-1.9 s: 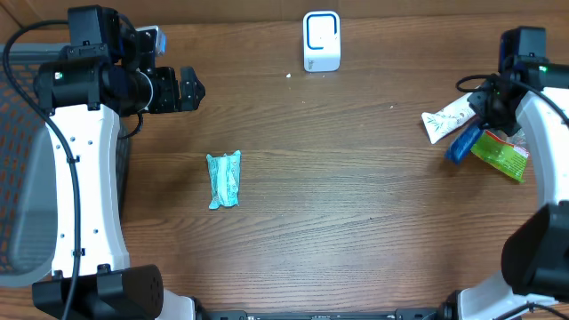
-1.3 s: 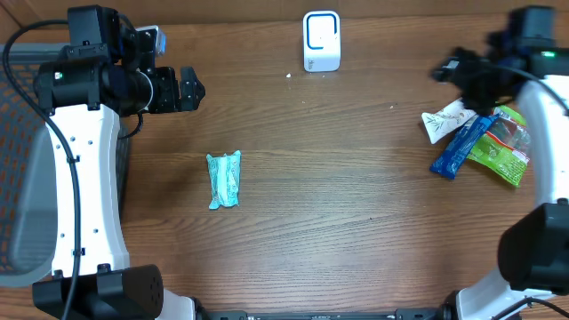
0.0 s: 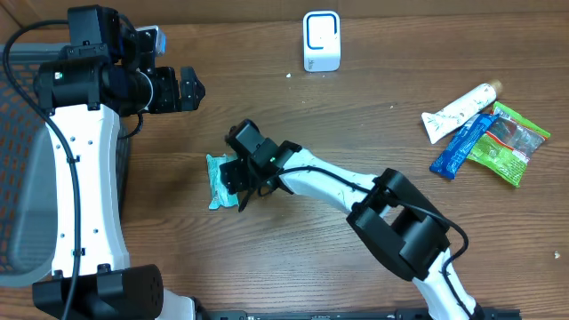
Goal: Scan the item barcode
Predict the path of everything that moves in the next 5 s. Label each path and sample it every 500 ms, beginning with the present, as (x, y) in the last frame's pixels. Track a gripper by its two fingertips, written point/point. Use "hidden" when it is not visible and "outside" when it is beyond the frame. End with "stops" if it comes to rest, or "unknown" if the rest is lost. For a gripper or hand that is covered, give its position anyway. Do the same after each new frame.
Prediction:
teal wipes packet: (223, 180) (260, 164) (287, 150) (304, 142) stops
robot's right gripper: (225, 180)/(250, 172) (259, 169)/(282, 170) (293, 151)/(317, 158) (309, 142)/(331, 149) (310, 138)/(333, 140) (285, 150)/(305, 143) (284, 151)/(304, 142) (293, 148)/(312, 135) (294, 148)/(313, 133) (291, 145)/(310, 131) (336, 115)/(351, 115)

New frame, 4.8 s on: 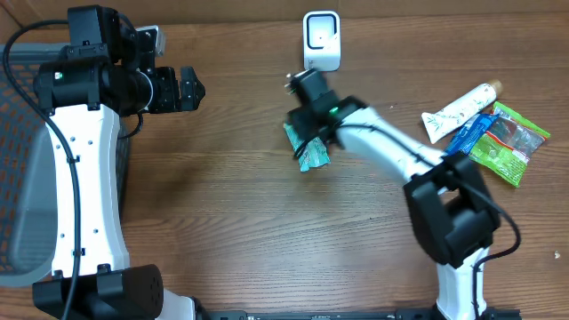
teal wipes packet: (307, 143) (304, 144) (299, 147) (296, 149) (296, 148) (295, 148) (303, 130) (318, 99) (336, 79) (344, 70) (352, 67)
robot's right gripper: (301, 120)/(323, 112) (332, 139)/(344, 140) (294, 165)/(308, 164) (298, 136)/(323, 133) (308, 138)/(331, 130) (303, 144)/(315, 141) (309, 145)/(311, 145) (332, 94)/(333, 94) (357, 74)/(358, 73) (363, 64)/(364, 63) (368, 66)/(370, 66)

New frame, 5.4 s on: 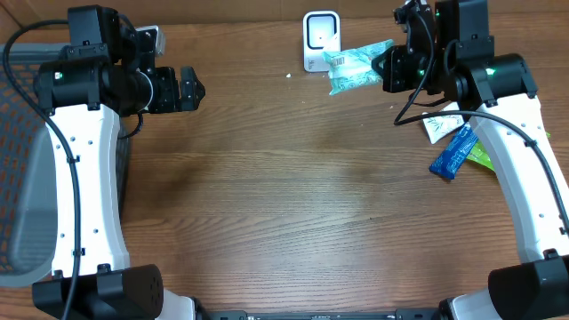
teal wipes packet: (360, 67) (373, 66) (375, 66) (382, 60) hidden hidden (336, 3) (334, 7) (334, 11) (345, 16) (404, 42)
robot's right gripper: (378, 64)/(379, 64) (388, 64)/(389, 64) (391, 67)/(392, 67) (410, 42)/(411, 42) outside outside (337, 4)/(337, 4) (336, 10)/(337, 9) (336, 10)/(337, 9) (336, 25)/(337, 25) (465, 53)/(466, 53)

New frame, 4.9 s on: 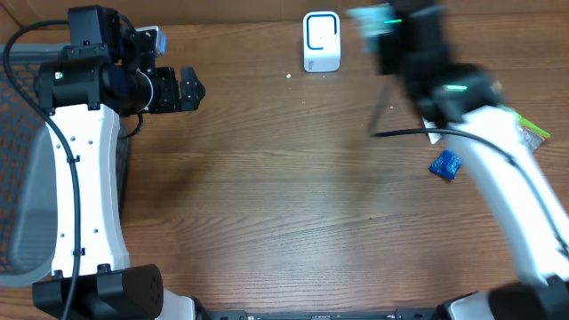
teal wipes packet: (377, 24) (510, 116) (498, 162) (492, 178) stops
robot's right gripper: (415, 32)/(416, 32) (528, 129)/(528, 129) (502, 128)/(521, 157) (482, 109)/(524, 140) (466, 143)/(511, 166) (450, 124)/(506, 126) (432, 163)/(482, 162) (411, 181)/(456, 176) stops

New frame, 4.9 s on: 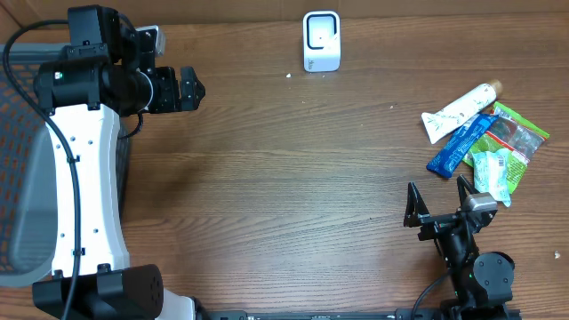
robot's left gripper: (154, 98)/(201, 92) (179, 119)/(229, 123) (140, 143)/(196, 144) (151, 166)/(203, 168) (158, 186)/(208, 189) stops

